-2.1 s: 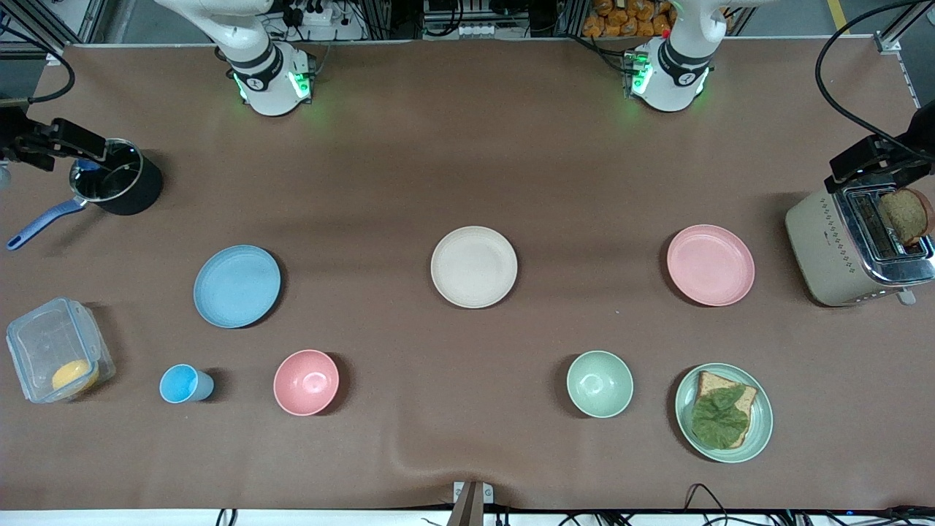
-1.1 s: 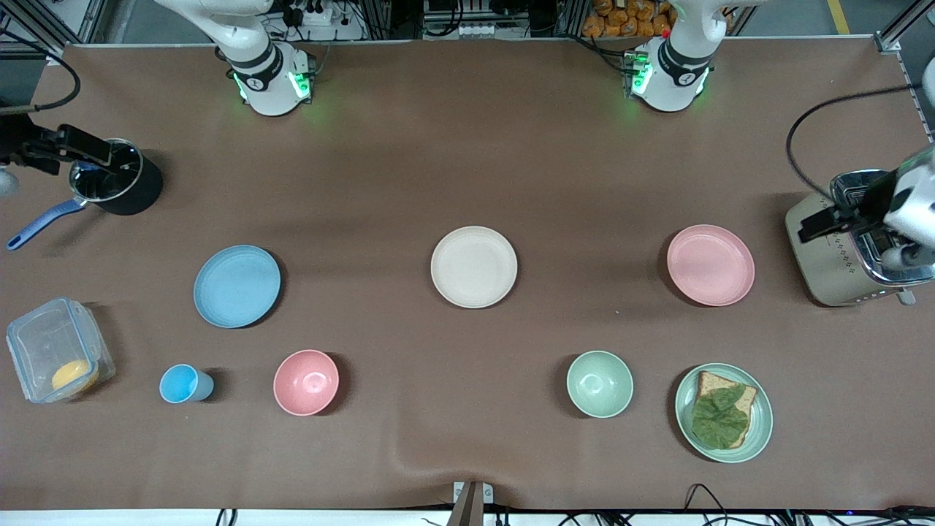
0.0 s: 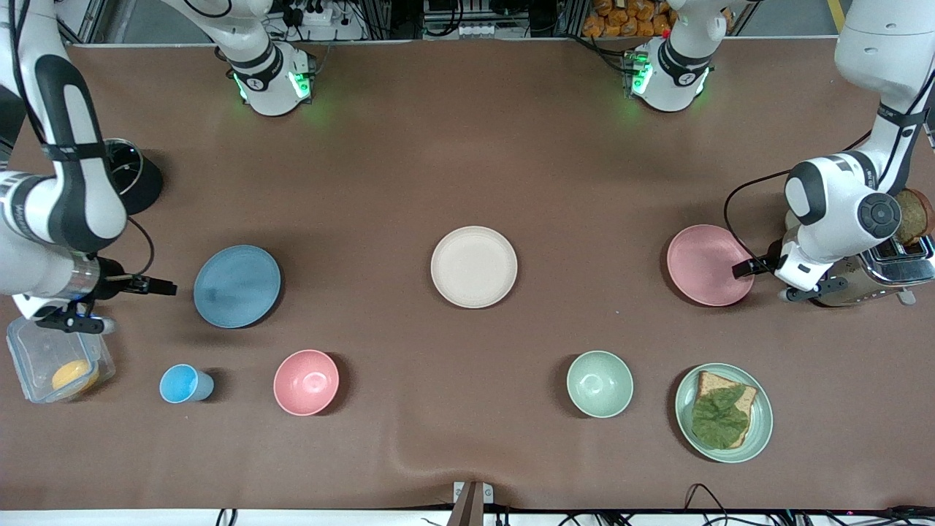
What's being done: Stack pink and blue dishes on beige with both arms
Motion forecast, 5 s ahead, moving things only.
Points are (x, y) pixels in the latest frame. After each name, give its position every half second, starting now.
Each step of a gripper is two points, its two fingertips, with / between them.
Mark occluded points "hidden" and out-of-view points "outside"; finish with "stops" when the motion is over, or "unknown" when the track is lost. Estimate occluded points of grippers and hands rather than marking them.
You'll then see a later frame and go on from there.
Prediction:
pink plate: (710, 264) (711, 270) (698, 287) (637, 284) (535, 257) (487, 260) (473, 261) (473, 263) (473, 264) hidden hidden
blue plate: (237, 286) (237, 286) (237, 287) (236, 288) (235, 289) (239, 267) (273, 258) (293, 267) (346, 275) (395, 273) (428, 269)
robot's left gripper: (737, 276)/(771, 267) (742, 276)/(758, 273) (747, 283)/(750, 282) (686, 282)/(688, 282) (579, 252)/(580, 252) (528, 252)/(529, 252) (512, 255)/(514, 255) (507, 265)/(526, 262) (601, 276)/(648, 265) (669, 253)/(724, 240) (761, 226)/(821, 217)
robot's right gripper: (133, 285)/(172, 289) (172, 284)/(207, 288) (189, 285)/(218, 288) (202, 287)/(207, 288) (193, 284)/(195, 284) (192, 263)/(194, 263) (226, 252)/(228, 251) (243, 258)/(245, 258) (296, 261)/(298, 261) (395, 237)/(397, 238) (424, 234)/(426, 235)

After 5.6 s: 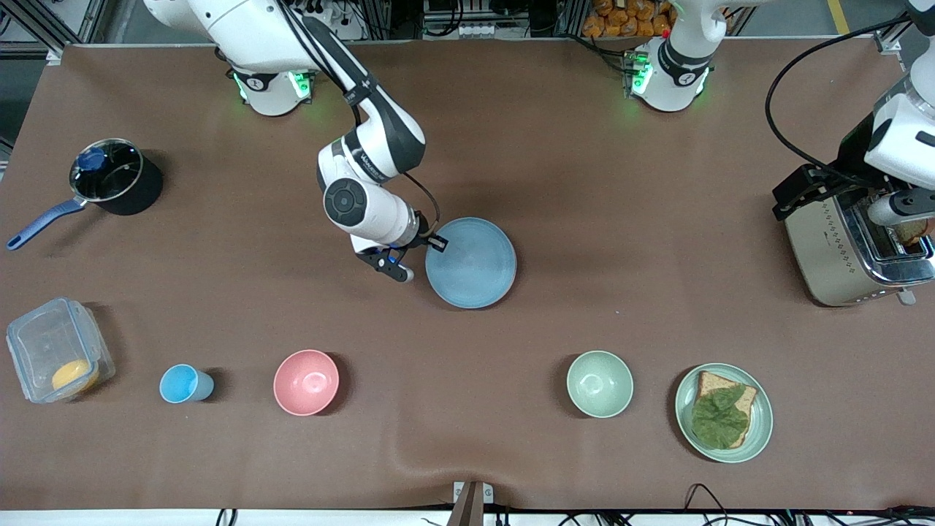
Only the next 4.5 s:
robot's right gripper: (435, 239)/(437, 240) (439, 236)/(440, 237) (428, 238)/(439, 244) (370, 240)/(404, 257) (269, 258)/(307, 269) (199, 250)/(238, 256) (157, 244)/(198, 245) (109, 214)/(156, 213) (89, 202)/(141, 195) (67, 196)/(125, 190)

